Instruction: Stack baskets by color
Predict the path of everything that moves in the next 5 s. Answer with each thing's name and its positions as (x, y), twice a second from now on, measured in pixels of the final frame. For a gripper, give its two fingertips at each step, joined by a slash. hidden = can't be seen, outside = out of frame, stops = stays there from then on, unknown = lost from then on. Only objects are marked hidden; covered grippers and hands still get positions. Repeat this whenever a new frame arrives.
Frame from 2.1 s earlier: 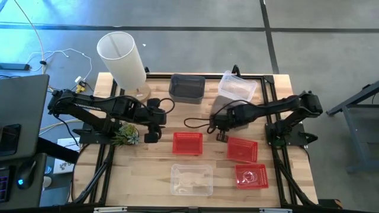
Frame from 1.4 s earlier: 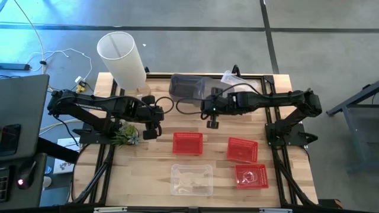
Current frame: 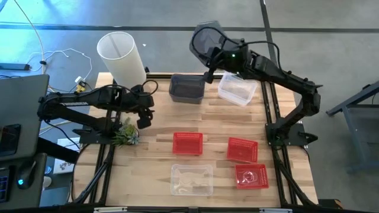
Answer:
gray translucent container: (207, 40) (192, 57) (187, 70) (189, 78) (192, 81) (195, 81) (196, 82) (196, 83) stops
gray translucent container: (187, 89) (187, 89) (187, 89) (190, 88) (193, 88) (195, 87) stops
robot's left gripper: (152, 105)/(154, 111) (153, 107)/(154, 112) (153, 107)/(154, 112) (153, 107)/(154, 112) (153, 107)/(154, 112) (153, 107)/(154, 112) (153, 107)/(154, 112) (153, 107)/(154, 112) (153, 107)/(154, 112) (153, 107)/(154, 113) (153, 114)/(154, 119)
robot's right gripper: (199, 56)/(199, 56) (184, 73)/(184, 73) (181, 83)/(181, 83) (184, 90)/(184, 90) (186, 93)/(186, 93) (190, 94)/(190, 94) (192, 97)/(192, 97) (193, 97)/(192, 97) (192, 97)/(191, 92) (195, 102)/(195, 96) (207, 103)/(208, 97)

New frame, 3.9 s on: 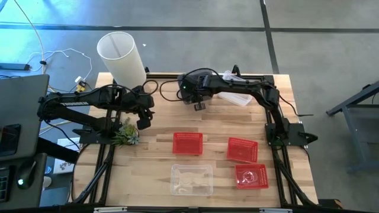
robot's left gripper: (153, 107)/(154, 112) (153, 107)/(154, 113) (153, 112)/(154, 117) (154, 123)/(155, 128) (161, 139)/(162, 145) (175, 157)/(174, 163) (179, 160)/(178, 167) stops
robot's right gripper: (192, 97)/(191, 92) (194, 100)/(194, 94) (203, 105)/(203, 99) (209, 101)/(211, 95) (212, 96)/(214, 90) (214, 90)/(216, 84) (213, 90)/(216, 84) (212, 91)/(214, 85) (211, 91)/(214, 85) (210, 93)/(213, 87) (210, 94)/(213, 88)

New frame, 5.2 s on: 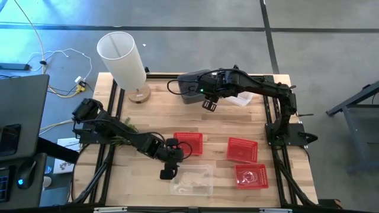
clear plastic container: (192, 180) (187, 177) (181, 181) (176, 178) (173, 167) (171, 151) (171, 134) (170, 118) (170, 108) (173, 102) (176, 100)
robot's left gripper: (179, 160)/(179, 166) (180, 161)/(179, 167) (176, 165)/(176, 166) (173, 161)/(173, 161) (169, 149)/(169, 149) (169, 134)/(169, 134) (166, 119)/(166, 119) (161, 104)/(161, 104) (158, 95)/(158, 95) (159, 91)/(159, 91) (161, 89)/(161, 89)
robot's right gripper: (210, 94)/(213, 88) (210, 94)/(213, 88) (210, 97)/(212, 91) (204, 104)/(207, 97) (204, 112)/(206, 105) (211, 106)/(215, 100) (217, 102)/(220, 97) (213, 95)/(216, 90) (207, 88)/(211, 83) (197, 84)/(201, 79) (189, 85)/(193, 80)

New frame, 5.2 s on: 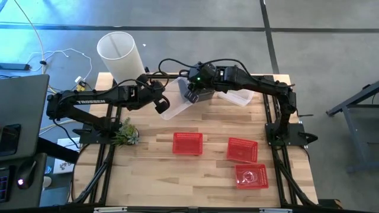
clear plastic container: (176, 99) (182, 100) (186, 96) (189, 98) (194, 97) (207, 93) (218, 90) (229, 84) (237, 77) (240, 76) (240, 79)
robot's left gripper: (162, 89)/(162, 89) (167, 89)/(167, 89) (170, 87)/(170, 87) (172, 88)/(174, 91) (174, 87)/(177, 93) (170, 89)/(173, 96) stops
robot's right gripper: (188, 85)/(192, 80) (189, 83)/(193, 78) (196, 81)/(196, 81) (197, 80)/(197, 80) (202, 77)/(202, 77) (211, 73)/(211, 73) (223, 69)/(223, 69) (242, 67)/(242, 67) (254, 66)/(254, 66) (257, 73)/(257, 73) (258, 80)/(258, 80)

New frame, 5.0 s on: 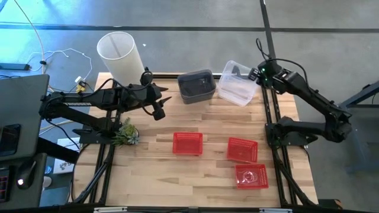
clear plastic container: (240, 79) (240, 82) (240, 86) stops
robot's right gripper: (258, 80)/(258, 80) (259, 84)/(259, 84) (258, 87)/(258, 87) (258, 87)/(258, 87) (257, 86)/(261, 87) (257, 86)/(261, 87) (256, 84)/(260, 85) (255, 84)/(260, 84) (248, 87)/(252, 86) (234, 97)/(237, 94) (233, 101)/(236, 97)

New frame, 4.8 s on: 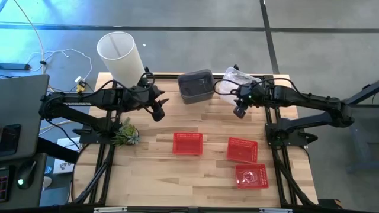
robot's right gripper: (234, 101)/(236, 97) (232, 102)/(234, 98) (232, 100)/(234, 97) (233, 98)/(234, 97) (235, 96)/(235, 96) (235, 96)/(235, 96) (234, 96)/(236, 95) (233, 100)/(237, 96) (236, 123)/(238, 118) (241, 140)/(242, 135) (247, 157)/(247, 151)

